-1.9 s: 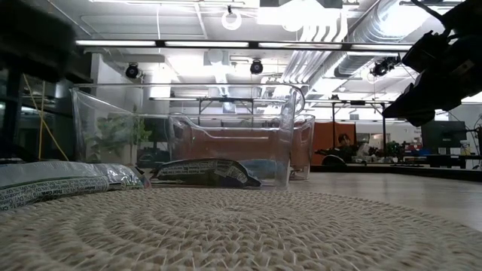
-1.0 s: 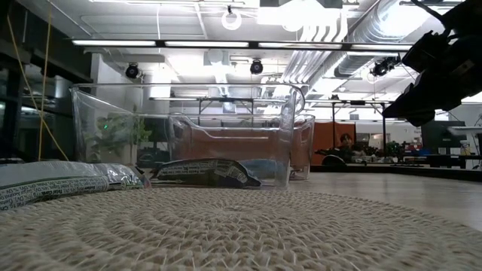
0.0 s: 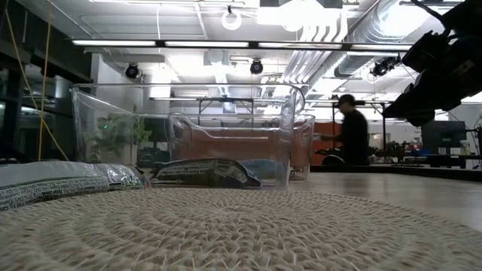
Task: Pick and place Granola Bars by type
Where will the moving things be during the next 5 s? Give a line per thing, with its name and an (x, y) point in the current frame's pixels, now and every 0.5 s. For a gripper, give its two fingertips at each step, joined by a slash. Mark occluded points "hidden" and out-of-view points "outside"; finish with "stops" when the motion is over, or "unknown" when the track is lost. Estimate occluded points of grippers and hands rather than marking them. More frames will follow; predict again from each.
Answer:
silver granola bar: hidden hidden (185, 86) (186, 109) (199, 145) (206, 167) stops
robot's left gripper: outside outside (215, 69)/(213, 66) (205, 110)/(203, 109) (206, 114)/(200, 108) (230, 56)/(227, 44) (161, 1)/outside outside (53, 68)/(55, 65) (33, 123)/(29, 123) (42, 142)/(24, 145)

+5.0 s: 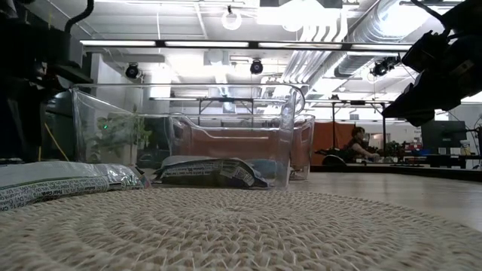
clear plastic bin: (185, 136) (185, 136) (185, 136) (185, 136) (194, 136) (204, 136) (205, 136) (206, 136) stops
dark green granola bar: (212, 174) (212, 174) (212, 174) (212, 174) (220, 174) (228, 174) (228, 174) (230, 174) stops
silver granola bar: (206, 167) (206, 167) (206, 167) (206, 167) (213, 167) (220, 167) (220, 167) (222, 167) stops
red and silver granola bar: hidden hidden hidden hidden hidden hidden hidden hidden hidden (45, 154) (15, 131)
robot's left gripper: (42, 142)/(24, 145) (60, 162)/(42, 167) (59, 162)/(32, 166) (67, 158)/(41, 163) (64, 159)/(25, 165) (72, 162)/(34, 170) (72, 162)/(35, 171) (84, 173)/(50, 183) (80, 174)/(60, 180) (87, 150)/(75, 154) (8, 126)/outside

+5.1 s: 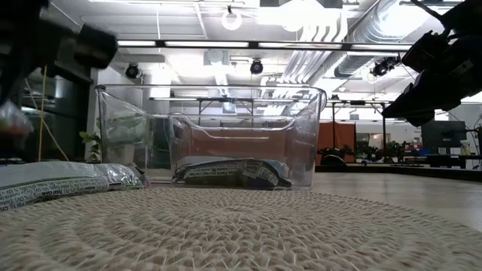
red and silver granola bar: (9, 126) hidden hidden hidden hidden (244, 14) (230, 67) (221, 108) hidden hidden hidden
robot's left gripper: outside outside outside outside outside (242, 3)/(244, 0) (231, 65)/(232, 63) (218, 110)/(219, 110) (213, 123)/(213, 124) (215, 123)/(215, 123) (220, 88)/(221, 88)

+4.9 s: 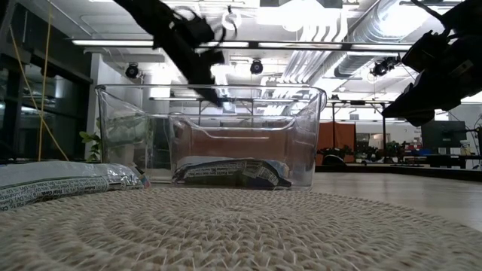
robot's left gripper: (218, 104)/(219, 105) (192, 31)/(196, 23) outside outside (68, 6)/outside outside outside outside outside outside outside

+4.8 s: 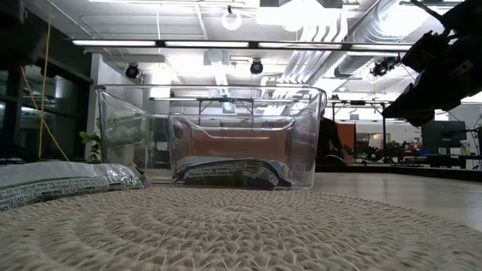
blue granola bar: hidden hidden hidden hidden hidden hidden hidden hidden hidden (97, 3) (161, 7)
robot's left gripper: outside outside outside outside outside outside outside outside (13, 92)/(22, 85) outside outside

